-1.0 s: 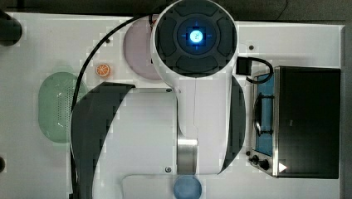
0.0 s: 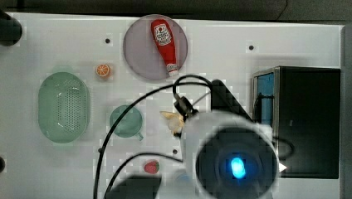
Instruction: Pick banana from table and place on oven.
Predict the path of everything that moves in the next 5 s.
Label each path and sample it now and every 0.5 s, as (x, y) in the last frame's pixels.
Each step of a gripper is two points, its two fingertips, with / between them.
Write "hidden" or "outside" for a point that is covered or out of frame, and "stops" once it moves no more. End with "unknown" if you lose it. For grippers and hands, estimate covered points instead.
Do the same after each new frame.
peeled yellow toy banana: (174, 121) (174, 121) (174, 121) hidden hidden hidden hidden (203, 88) (274, 101) hidden (296, 129)
gripper: (211, 141)/(188, 110) (202, 140)/(186, 117) (190, 130)/(174, 112) (184, 128)/(169, 112) (183, 124)/(174, 114) (180, 120)/(175, 114) (182, 125)/(175, 117) (214, 102)/(205, 89) (293, 109)/(285, 99) (312, 130)/(303, 123) (337, 134)/(314, 116)

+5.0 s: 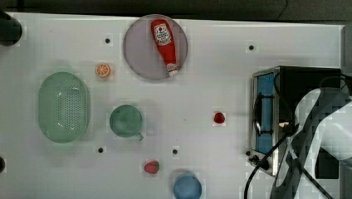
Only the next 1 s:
gripper: (337, 134)/(313, 116) (337, 131)/(306, 112) (277, 130)/(246, 102)

